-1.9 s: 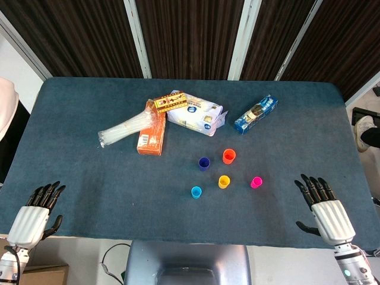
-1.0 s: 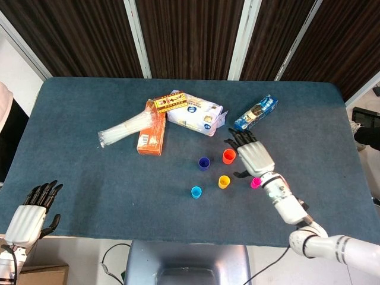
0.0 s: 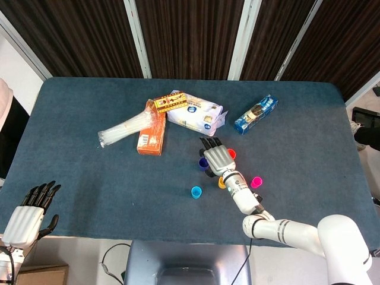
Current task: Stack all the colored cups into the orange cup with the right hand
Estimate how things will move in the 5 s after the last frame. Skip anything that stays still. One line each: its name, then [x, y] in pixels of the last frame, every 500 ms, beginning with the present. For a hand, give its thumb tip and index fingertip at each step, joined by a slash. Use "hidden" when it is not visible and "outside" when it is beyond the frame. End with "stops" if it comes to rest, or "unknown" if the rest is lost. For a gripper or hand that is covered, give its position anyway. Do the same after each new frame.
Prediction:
dark blue cup: [204, 164] [208, 159] [228, 145] [230, 151] [229, 155] [229, 155] [229, 155] hidden hidden [229, 155] [229, 155]
yellow cup: [224, 182] [224, 182] [224, 182] [224, 182] [224, 182] [224, 182] [224, 182] [223, 179] [227, 154] [233, 150] [229, 155]
right robot hand: [206, 171]/[201, 154] [209, 166]/[205, 152] [228, 151]/[226, 137] [230, 157]/[227, 140] [231, 165]/[224, 140] [231, 185]/[220, 164] [228, 188]/[219, 173] [226, 184]/[220, 171] [229, 160]/[226, 146] [235, 156]/[232, 142] [234, 160]/[229, 138]

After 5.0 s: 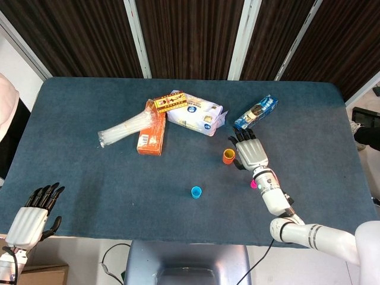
light blue cup: [196, 192] [196, 192] [196, 192] [196, 192] [200, 183] [220, 150] [228, 151] [232, 153] stops
right robot hand: [234, 160]/[229, 138] [220, 191]/[205, 164] [205, 199]/[192, 180] [201, 198]/[192, 183] [202, 188]/[197, 174] [221, 156]/[219, 143] [229, 157]/[227, 143] [233, 159]/[230, 145] [239, 180]/[231, 153] [251, 186]/[243, 165] [258, 189]/[252, 173]

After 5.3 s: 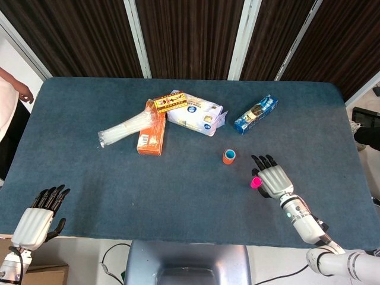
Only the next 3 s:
pink cup: [256, 182] [256, 182] [256, 181] [241, 157] [230, 152] stops
left robot hand: [64, 219]/[69, 189] [64, 219]/[69, 190] [64, 219]/[68, 190] [64, 219]/[69, 190] [61, 218]/[65, 189] [61, 217]/[65, 188] [59, 215]/[62, 186]
right robot hand: [258, 188]/[253, 174] [256, 188]/[252, 175] [255, 186]/[252, 173] [240, 162]/[238, 149] [230, 157]/[228, 142] [241, 166]/[239, 140] [291, 196]/[293, 162]

